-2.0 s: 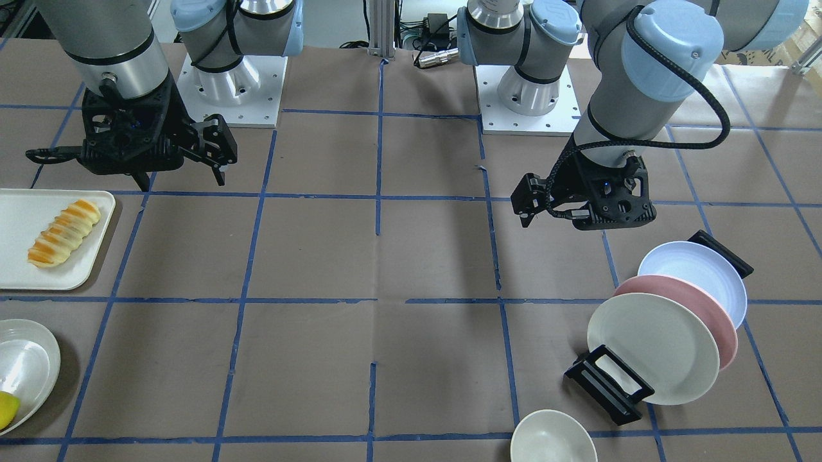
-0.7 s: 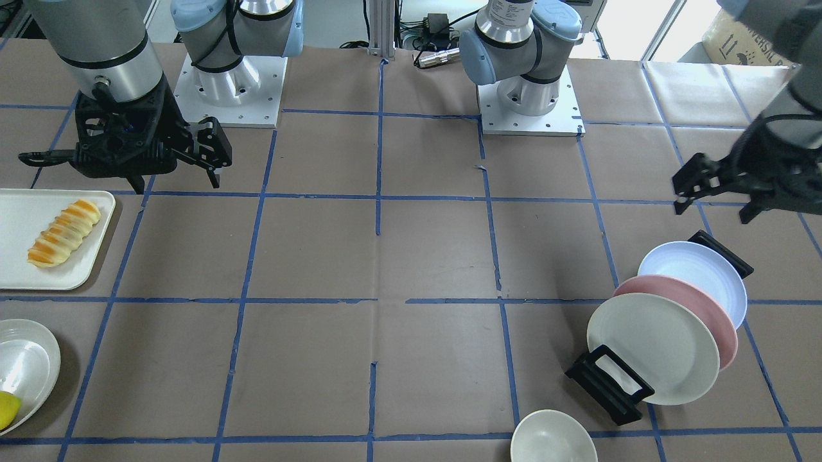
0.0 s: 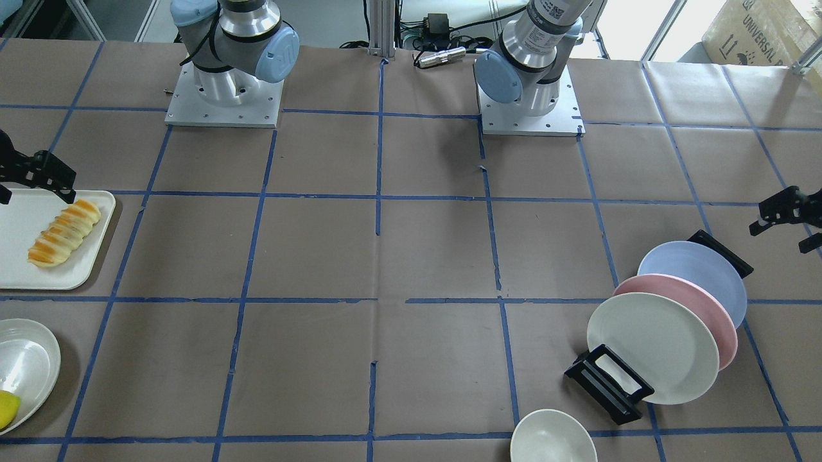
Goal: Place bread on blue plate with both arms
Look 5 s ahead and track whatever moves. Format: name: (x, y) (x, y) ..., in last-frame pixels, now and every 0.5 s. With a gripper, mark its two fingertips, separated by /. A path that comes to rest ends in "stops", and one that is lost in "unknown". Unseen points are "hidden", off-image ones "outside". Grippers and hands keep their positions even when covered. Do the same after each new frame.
golden ridged bread: (64, 232) (64, 232) (64, 232) (59, 235) (44, 236) (21, 229) (3, 212) (66, 205) (144, 201) (218, 198) (256, 230)
blue plate: (692, 289) (692, 289) (692, 289) (695, 288) (703, 279) (703, 254) (677, 207) (585, 236) (482, 277) (386, 316) (382, 319)
robot's left gripper: (800, 245)/(754, 230) (770, 297)/(730, 279) (749, 307)/(713, 290) (738, 306)/(723, 299) (761, 302)/(759, 301) (766, 270)/(764, 269) (745, 221)/(743, 220) (645, 246)/(643, 245) (541, 282)/(539, 281) (440, 314)/(438, 314) (442, 305)/(421, 306)
robot's right gripper: (74, 205)/(15, 206) (83, 214)/(35, 210) (86, 225)/(43, 220) (83, 230)/(44, 225) (67, 230)/(55, 229) (33, 222)/(26, 221) (2, 209)/outside (44, 191)/(33, 192) (164, 175)/(154, 176) (234, 181)/(225, 182) (256, 195)/(247, 196)

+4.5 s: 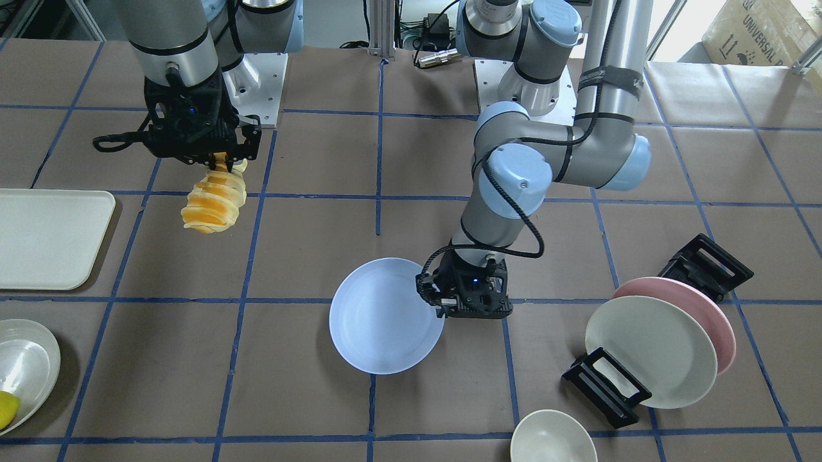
golden ridged bread: (216, 196) (253, 228) (291, 259) (321, 283) (345, 299) (369, 316) (376, 320) stops
robot's left gripper: (445, 313)/(443, 313) (440, 305)/(420, 306) (512, 309)/(465, 303) (587, 289)/(535, 281) (647, 269)/(587, 262) (646, 256)/(585, 255) (638, 251)/(579, 255) (639, 245)/(580, 250) (638, 240)/(579, 245) (630, 242)/(573, 247) (630, 242)/(573, 247)
robot's right gripper: (231, 180)/(222, 181) (255, 194)/(247, 196) (283, 218)/(275, 220) (335, 273)/(328, 276) (360, 300)/(353, 303) (369, 306)/(362, 309) (385, 295)/(353, 310) (369, 287)/(320, 305) (290, 255)/(227, 267) (242, 186)/(172, 194) (231, 171)/(162, 177)

